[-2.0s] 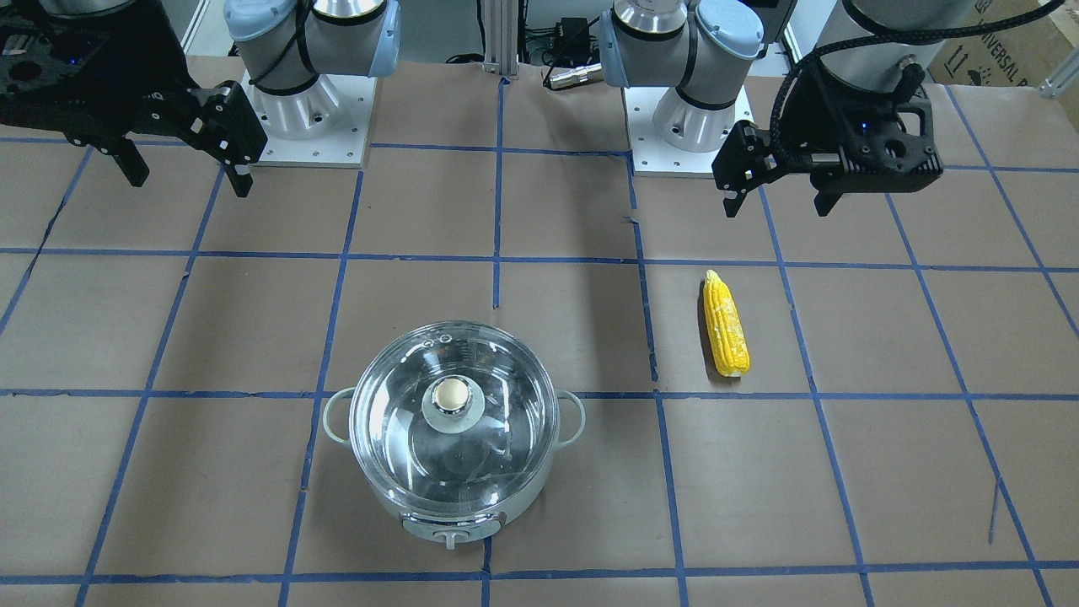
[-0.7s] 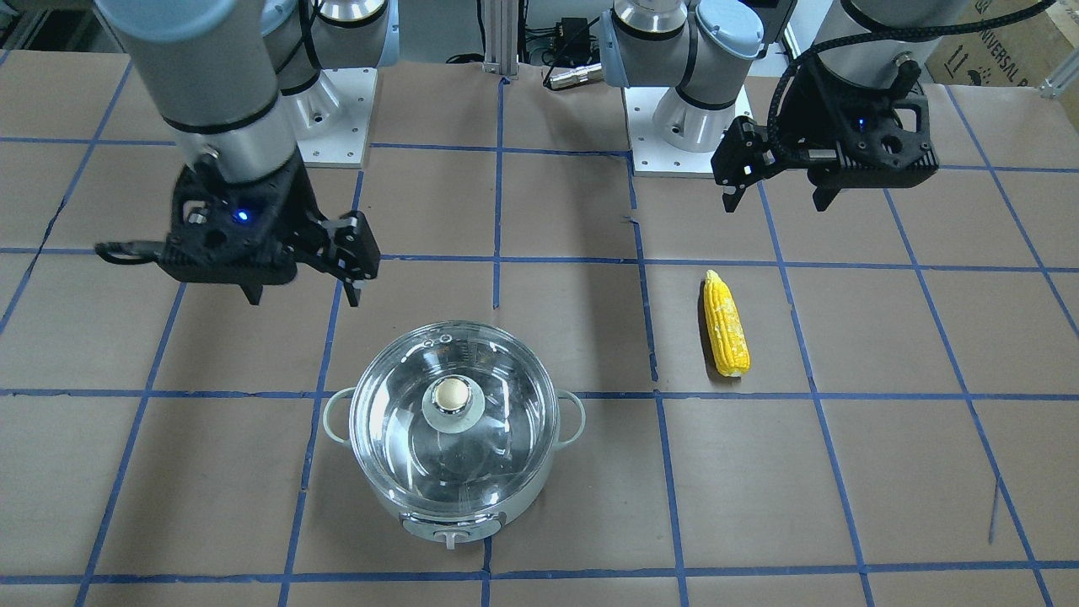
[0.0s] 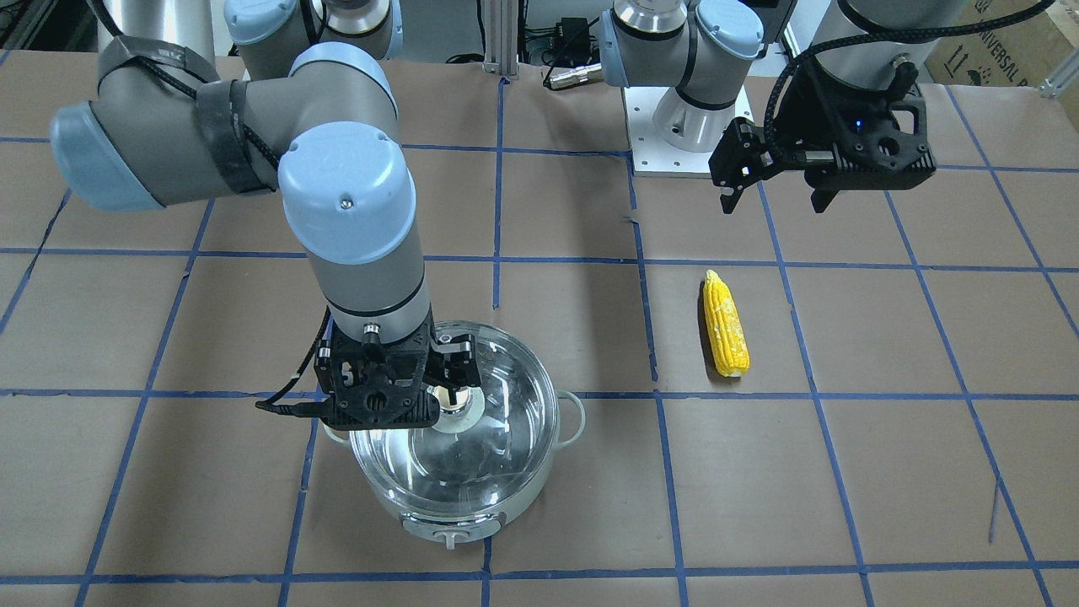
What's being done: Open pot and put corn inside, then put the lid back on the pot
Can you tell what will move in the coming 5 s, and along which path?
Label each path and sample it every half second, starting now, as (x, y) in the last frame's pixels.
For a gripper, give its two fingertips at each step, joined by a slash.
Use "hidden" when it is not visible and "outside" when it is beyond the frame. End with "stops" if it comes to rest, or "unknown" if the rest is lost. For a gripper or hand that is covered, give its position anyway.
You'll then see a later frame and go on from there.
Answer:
glass pot lid with knob: (454, 415) (454, 415) (454, 415) (454, 415) (454, 415) (417, 399) (325, 354) (233, 309) (176, 240) (176, 201) (186, 204)
robot's left gripper: (812, 206)/(729, 207) (812, 204)/(729, 205) (812, 203)/(729, 204) (816, 203)/(733, 204) (814, 202)/(731, 203) (814, 202)/(731, 203) (815, 201)/(732, 202) (816, 225)/(738, 221) (790, 302)/(727, 299) (757, 328)/(702, 326) (741, 341)/(702, 340)
robot's right gripper: (445, 398)/(365, 400) (469, 412)/(391, 417) (475, 417)/(399, 422) (479, 413)/(405, 418) (475, 411)/(418, 415) (465, 411)/(424, 414) (444, 392)/(397, 395) (311, 326)/(249, 330) (168, 220)/(99, 225) (208, 170)/(147, 176) (193, 187)/(136, 190)

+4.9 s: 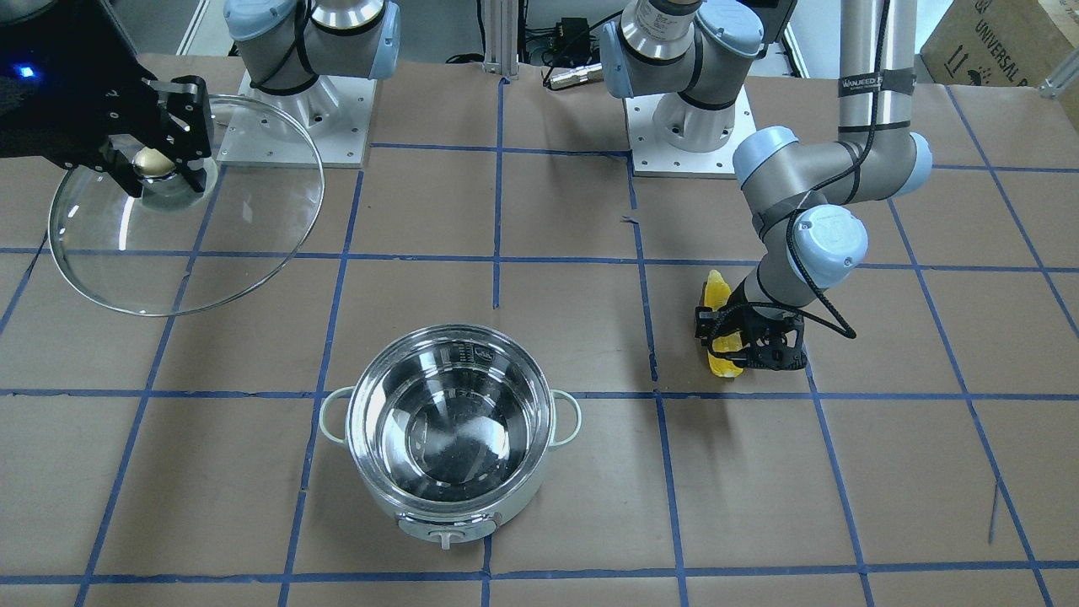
glass pot lid with knob: (185, 204) (187, 204) (189, 204) (194, 208) (199, 211) (202, 217) (204, 224) (207, 231) (216, 238) (290, 285) (373, 337)
yellow corn cob: (722, 325) (701, 333) (680, 340) (589, 376) (497, 412) (457, 427) (446, 431) (436, 434) stops
robot's left gripper: (744, 340)/(700, 339) (731, 345)/(714, 345) (692, 358)/(673, 357) (581, 379)/(561, 376) (502, 419)/(482, 416) (496, 446)/(457, 439) (540, 440)/(462, 428) (692, 381)/(610, 370) (811, 228)/(730, 229) (806, 185)/(723, 187) (779, 199)/(697, 199)
robot's right gripper: (198, 186)/(141, 190) (195, 185)/(139, 186) (200, 181)/(145, 181) (201, 185)/(146, 186) (206, 188)/(152, 188) (218, 197)/(166, 198) (219, 200)/(168, 201) (217, 213)/(166, 214) (224, 221)/(173, 221) (315, 262)/(266, 260) (396, 323)/(351, 321)

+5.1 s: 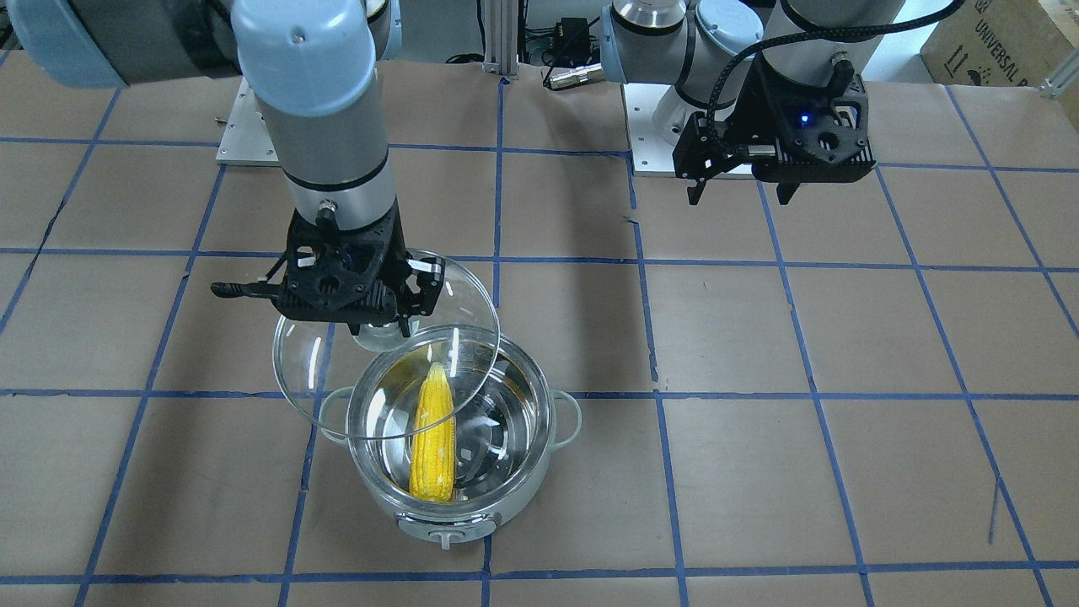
glass pot lid with knob: (386, 346) (423, 381) (436, 393) (449, 406) stops
robot's right gripper: (404, 334)/(359, 331) (438, 370)/(395, 367) (458, 389)/(416, 386) (469, 404)/(427, 403) (470, 412)/(429, 411) (460, 417)/(420, 416) (464, 418)/(418, 417) (473, 418)/(391, 415) (402, 406)/(305, 407) (277, 312)/(162, 319) (223, 221)/(114, 223)

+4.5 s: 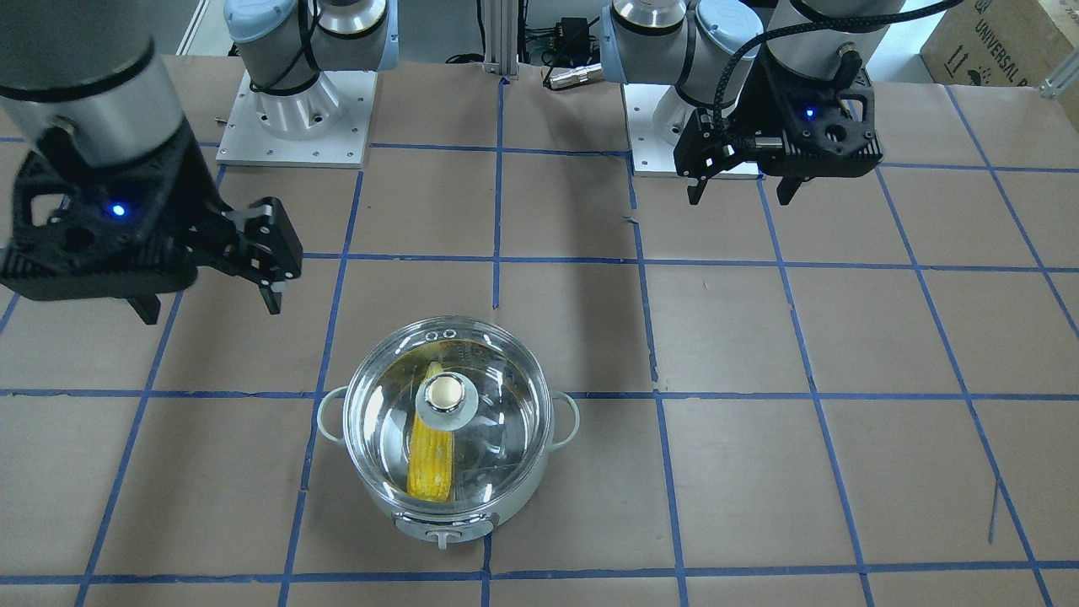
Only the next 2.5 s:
robot's right gripper: (277, 312)/(162, 319) (223, 221)/(114, 223) (238, 186)/(138, 185) (258, 174)/(165, 170) (258, 220)/(163, 217) (261, 231)/(165, 228)

